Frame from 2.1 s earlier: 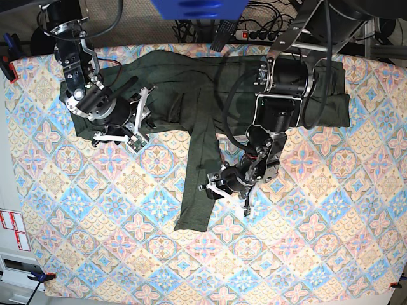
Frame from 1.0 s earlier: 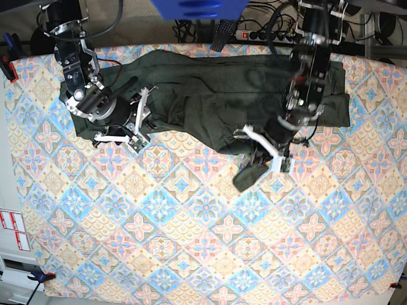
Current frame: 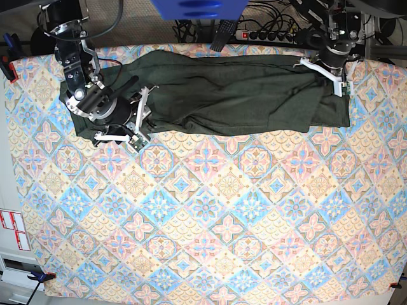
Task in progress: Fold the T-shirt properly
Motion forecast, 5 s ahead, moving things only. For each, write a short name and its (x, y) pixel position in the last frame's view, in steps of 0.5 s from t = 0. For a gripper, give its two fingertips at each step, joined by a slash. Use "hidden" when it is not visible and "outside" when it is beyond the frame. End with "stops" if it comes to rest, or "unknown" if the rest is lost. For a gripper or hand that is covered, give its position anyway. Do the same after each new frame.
robot's left gripper: (313, 84)/(313, 84) (326, 102)/(311, 104) (321, 115)/(307, 118) (304, 116)/(297, 117) (331, 123)/(330, 123) (329, 91)/(329, 92) (357, 97)/(342, 101) (363, 107)/(349, 110) (356, 104)/(342, 105) (351, 93)/(336, 93) (341, 91)/(326, 90)

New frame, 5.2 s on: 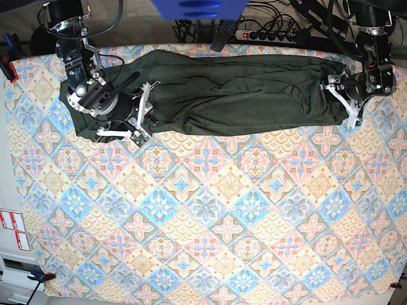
dark green T-shirt: (205, 95) (203, 95) (209, 95) (235, 97) (220, 97) (215, 97) (210, 97) (206, 97) stops
robot's left gripper: (338, 91)/(323, 90) (322, 90)/(319, 89) (342, 95)/(340, 95) (369, 111)/(367, 111) (328, 114)/(325, 114) (273, 116)/(271, 116) (258, 103)/(255, 103) (295, 113)/(270, 108) (291, 102)/(281, 100) (246, 125)/(239, 123) (268, 125)/(261, 122)
robot's right gripper: (150, 115)/(141, 123) (150, 116)/(141, 123) (150, 116)/(141, 123) (150, 116)/(141, 124) (150, 116)/(141, 124) (150, 116)/(141, 124) (149, 117)/(141, 125) (149, 118)/(140, 126) (149, 119)/(140, 127) (149, 119)/(140, 126) (120, 124)/(109, 131)

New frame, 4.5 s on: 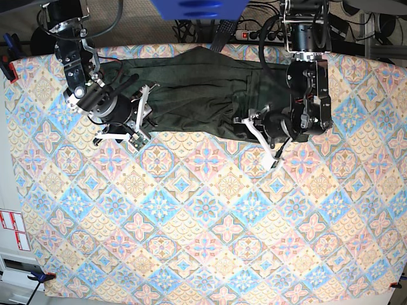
dark green T-shirt: (206, 97) (206, 97) (206, 97) (206, 97) (206, 97) (208, 97) (212, 97) (216, 98) (198, 112) (193, 115) (206, 115)
robot's left gripper: (246, 125)/(239, 123) (268, 125)/(261, 122) (284, 112)/(276, 110) (283, 112)/(276, 110) (284, 113)/(276, 111) (284, 113)/(276, 111) (284, 113)/(276, 111) (284, 113)/(276, 111) (304, 119)/(296, 118) (309, 119)/(301, 118) (309, 119)/(301, 118)
robot's right gripper: (149, 119)/(140, 126) (120, 124)/(109, 131) (104, 101)/(90, 104) (104, 103)/(90, 105) (110, 93)/(97, 96) (136, 88)/(123, 92) (158, 87)/(145, 91) (150, 94)/(147, 95) (116, 123)/(114, 123) (110, 131)/(108, 131) (169, 127)/(166, 129)

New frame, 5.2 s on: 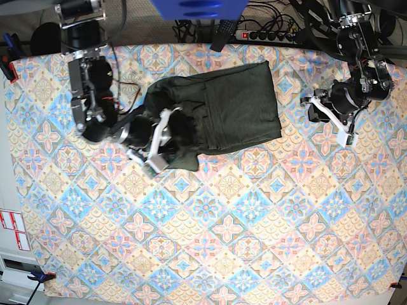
dark green T-shirt: (212, 114) (221, 112) (227, 109) stops
robot's right gripper: (187, 132)/(185, 134) (222, 124)/(220, 127) (228, 101)/(224, 111) (179, 115)/(171, 126) (179, 114)/(169, 127) (189, 106)/(178, 118) (204, 103)/(202, 107) (226, 99)/(225, 102) (233, 111)/(232, 116) (191, 134)/(189, 138) (225, 91)/(225, 95)

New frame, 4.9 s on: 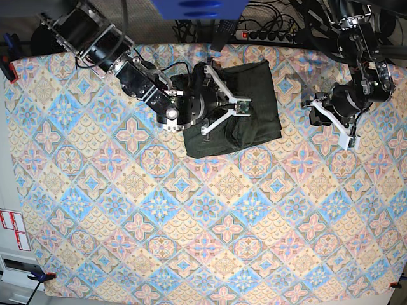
robot's left gripper: (317, 118)/(310, 117) (317, 118)/(309, 117) (318, 117)/(310, 117) (320, 118)/(313, 117) (313, 117)/(306, 116) (269, 101)/(261, 96) (245, 91)/(238, 84) (270, 92)/(263, 86) (288, 82)/(269, 76) (270, 79)/(253, 75) (262, 73)/(247, 71)
robot's right gripper: (220, 93)/(219, 98) (239, 116)/(238, 121) (211, 128)/(210, 132) (230, 113)/(228, 117) (246, 111)/(245, 114) (215, 147)/(213, 151) (187, 131)/(185, 135) (183, 130)/(181, 133) (184, 124)/(182, 128) stops

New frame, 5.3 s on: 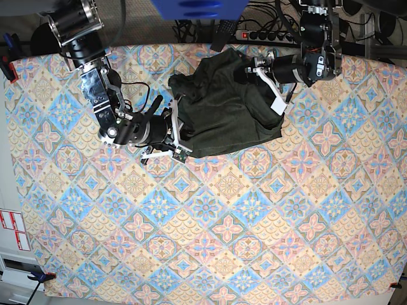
dark green T-shirt: (227, 105) (227, 105) (231, 105) (231, 105) (231, 105) (230, 104) (226, 105) (219, 107) (214, 109) stops
robot's left gripper: (248, 77)/(238, 76) (244, 79)/(243, 79) (265, 91)/(264, 91) (269, 77)/(260, 74) (286, 71)/(267, 61) (252, 55)/(248, 53) (261, 65)/(257, 63) (255, 77)/(251, 75) (254, 82)/(250, 80) (257, 79)/(253, 77) (259, 84)/(256, 81)
robot's right gripper: (184, 126)/(182, 129) (184, 126)/(182, 130) (185, 126)/(183, 130) (192, 116)/(190, 120) (226, 119)/(225, 123) (241, 136)/(239, 140) (213, 135)/(212, 139) (172, 138)/(171, 142) (163, 149)/(161, 153) (158, 154)/(155, 157) (175, 131)/(173, 135)

